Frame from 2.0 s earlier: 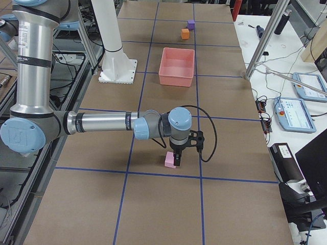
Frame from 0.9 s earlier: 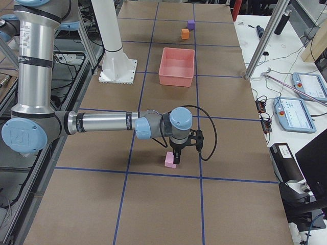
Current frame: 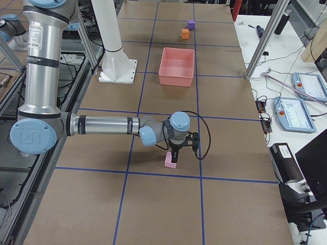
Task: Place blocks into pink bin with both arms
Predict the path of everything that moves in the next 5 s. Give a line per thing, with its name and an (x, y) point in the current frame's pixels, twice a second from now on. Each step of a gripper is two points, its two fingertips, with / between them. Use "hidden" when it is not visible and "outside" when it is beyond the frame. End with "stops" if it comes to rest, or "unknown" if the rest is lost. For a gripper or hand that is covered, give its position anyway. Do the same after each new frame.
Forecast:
pink block: (171, 160) (171, 159) (172, 158) (172, 158) (172, 158) (172, 158) (172, 158) (173, 158) (174, 157) (179, 138) (185, 117)
robot's right gripper: (175, 145)/(174, 160) (175, 147)/(172, 162) (175, 147)/(173, 161) (176, 144)/(174, 158) (172, 151)/(170, 165) (173, 150)/(171, 163) (172, 150)/(170, 163) (174, 149)/(171, 162) (174, 150)/(172, 161) (176, 146)/(175, 154) (184, 122)/(183, 131)

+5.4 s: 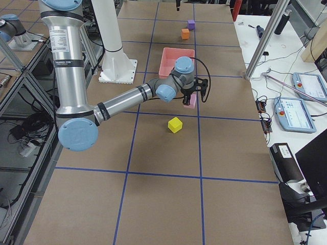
pink block: (190, 101) (181, 82) (173, 66) (171, 67) (170, 72) stops
orange block: (185, 34) (185, 34) (185, 34) (185, 34) (185, 34) (185, 34) (185, 34) (185, 31) (184, 32) (178, 42) (174, 50)
robot's left gripper: (176, 9)/(177, 12) (180, 16)/(181, 19) (183, 21)/(184, 25) (184, 27)/(185, 31) (184, 30)/(186, 35) (184, 31)/(186, 36) (184, 33)/(185, 36) (183, 31)/(184, 34) (183, 30)/(185, 32) (176, 41)/(179, 43) (171, 50)/(173, 54)
robot's right gripper: (190, 96)/(188, 104) (187, 65)/(184, 72) (174, 62)/(171, 67) (172, 63)/(169, 69) (172, 60)/(169, 70) (174, 60)/(170, 70) (183, 68)/(178, 78) (182, 90)/(179, 101) (180, 109)/(176, 119) (179, 118)/(173, 128) (178, 119)/(171, 128)

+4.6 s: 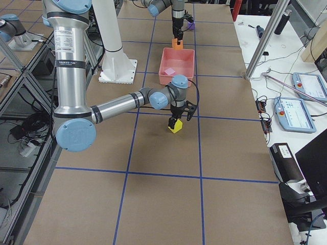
yellow block: (175, 125) (175, 125) (175, 125) (175, 126) (175, 126) (176, 116) (179, 92) (182, 69) (183, 64) (183, 66) (183, 69)
orange block: (177, 44) (173, 51) (171, 57) (172, 61) stops
robot's left gripper: (175, 43)/(178, 46) (170, 51)/(172, 55) (168, 54)/(170, 57) (168, 52)/(171, 58) (168, 51)/(172, 57) (172, 39)/(174, 44) (178, 23)/(177, 28) (186, 15)/(185, 21) (189, 12)/(188, 17) (190, 14)/(191, 19) (191, 19)/(193, 24)
robot's right gripper: (179, 119)/(172, 128) (179, 119)/(171, 129) (182, 121)/(173, 130) (182, 121)/(173, 130) (179, 121)/(171, 129) (177, 118)/(171, 124) (187, 86)/(181, 92) (186, 61)/(181, 67) stops

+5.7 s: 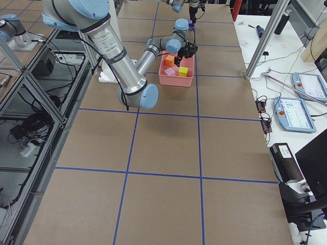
purple block: (191, 24) (191, 27) (192, 30) hidden hidden hidden (178, 64) stops
robot's left gripper: (190, 22)/(192, 27) (190, 25)/(192, 28) (190, 30)/(192, 31) (182, 45)/(185, 47) (178, 57)/(181, 60) (177, 57)/(182, 61) (178, 39)/(181, 43) (183, 17)/(182, 22) (190, 2)/(188, 6) outside/(188, 2) outside/(187, 1)
robot's right gripper: (185, 59)/(178, 67) (186, 62)/(178, 70) (186, 75)/(180, 84) (186, 89)/(181, 99) (184, 95)/(180, 105) (184, 95)/(180, 105) (186, 101)/(182, 112) (186, 117)/(182, 130) (183, 140)/(180, 156) (184, 148)/(183, 166) (185, 149)/(184, 167)

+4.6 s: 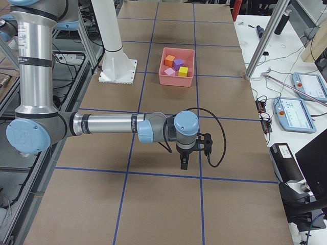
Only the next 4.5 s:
robot's left gripper: outside/(188, 2) outside/(186, 1) outside outside outside stops
robot's right gripper: (185, 148)/(184, 165) (185, 149)/(185, 167) (185, 152)/(184, 170) (182, 154)/(181, 172) (181, 149)/(181, 167) stops

